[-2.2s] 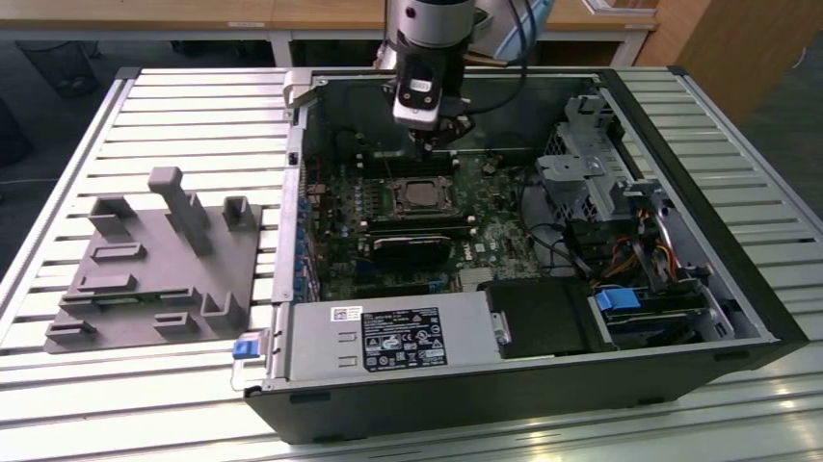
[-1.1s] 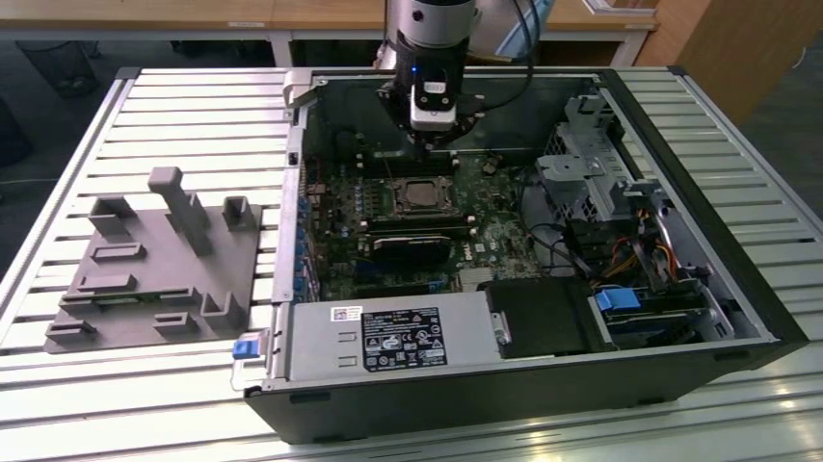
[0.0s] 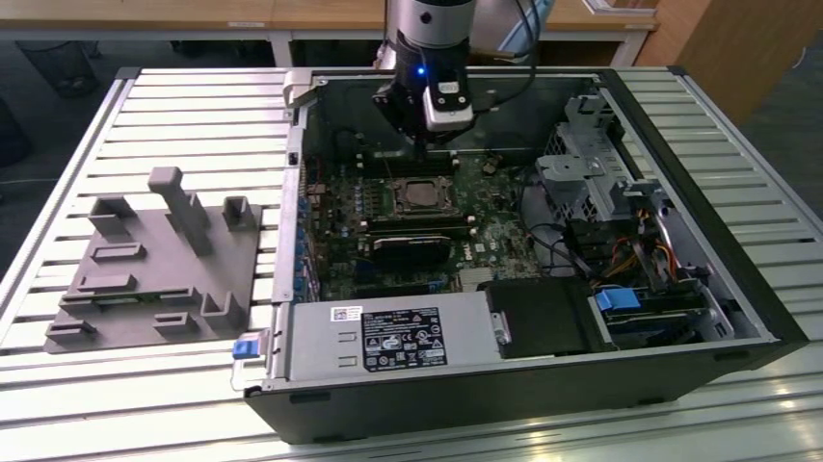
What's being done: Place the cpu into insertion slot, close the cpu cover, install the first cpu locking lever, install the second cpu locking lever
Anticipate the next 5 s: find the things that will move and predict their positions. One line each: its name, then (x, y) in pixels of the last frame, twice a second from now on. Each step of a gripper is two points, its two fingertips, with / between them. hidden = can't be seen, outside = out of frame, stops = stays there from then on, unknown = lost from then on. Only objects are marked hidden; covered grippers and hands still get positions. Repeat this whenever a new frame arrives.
gripper: (421, 169)/(420, 169) (420, 169)/(420, 169) (419, 169)/(419, 169) (419, 169)/(418, 169) (418, 169)/(418, 169) (418, 170)/(417, 170) (412, 170)/(411, 170) (408, 170)/(407, 170) (406, 170)/(405, 170) (404, 170)/(404, 170) (399, 171)/(399, 171)

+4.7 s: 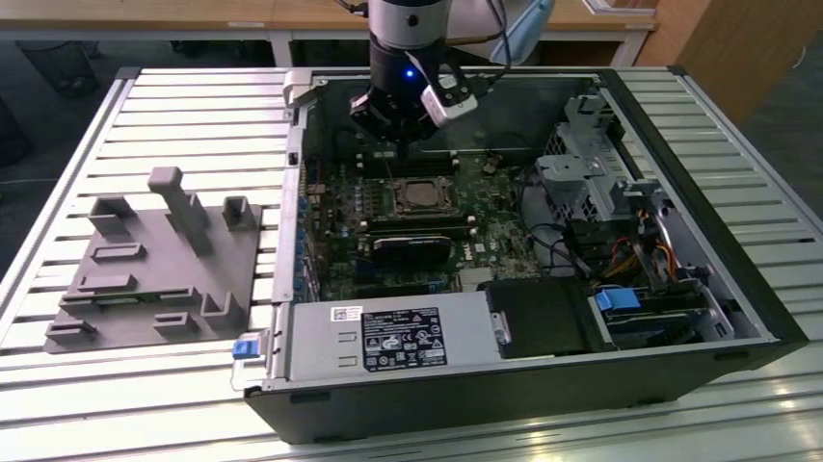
gripper: (402, 170)/(402, 171) (396, 171)/(396, 171) (389, 171)/(389, 171) (386, 171)/(385, 171) (384, 171)/(384, 172) (383, 172)/(383, 172) (380, 172)/(379, 172) (377, 172)/(376, 172) (375, 170)/(375, 170) stops

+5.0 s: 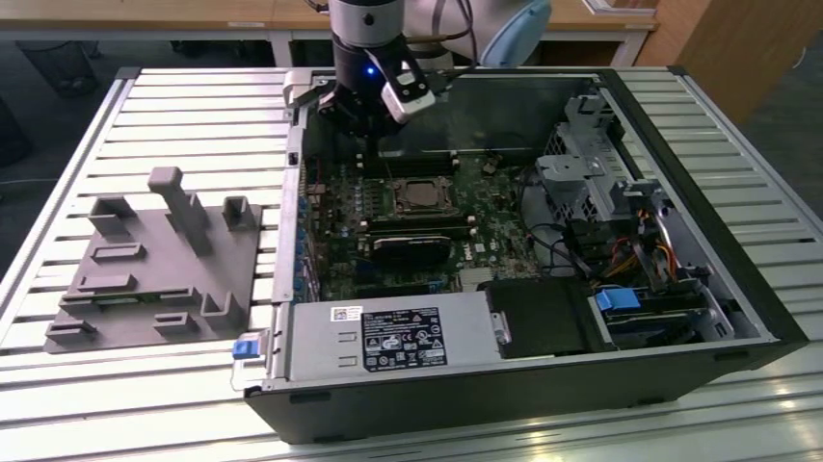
metal CPU locking lever: (388, 168) (388, 168) (389, 168) (391, 167) (392, 166) (392, 166) (393, 165) (399, 166) (411, 169) stops
gripper: (374, 166)/(373, 166) (374, 164)/(374, 164) (378, 163)/(378, 163) (383, 163)/(383, 163) (385, 163)/(384, 163) (386, 163)/(385, 163) (388, 163)/(387, 163) (391, 163)/(391, 163) stops

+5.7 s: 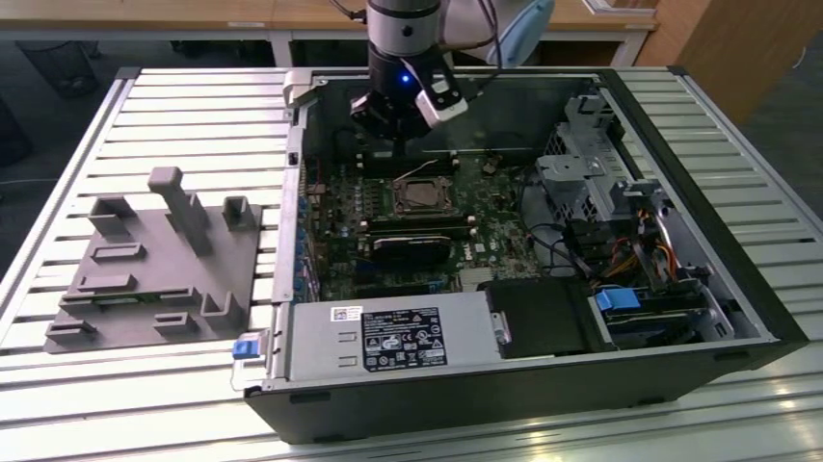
gripper: (400, 165)/(400, 165) (406, 167)/(406, 167) (408, 168)/(408, 168) (408, 168)/(408, 168) (409, 169)/(408, 169) (409, 169)/(409, 169) (409, 170)/(409, 170) (411, 171)/(411, 171) stops

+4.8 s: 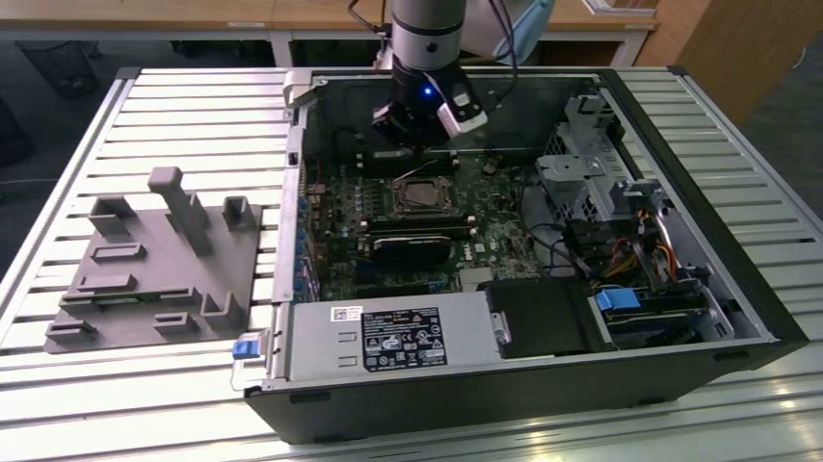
gripper: (417, 172)/(417, 172) (419, 171)/(418, 171) (421, 172)/(421, 172) (424, 173)/(423, 173) (426, 174)/(426, 174) (428, 176)/(428, 176) (430, 178)/(429, 178) stops

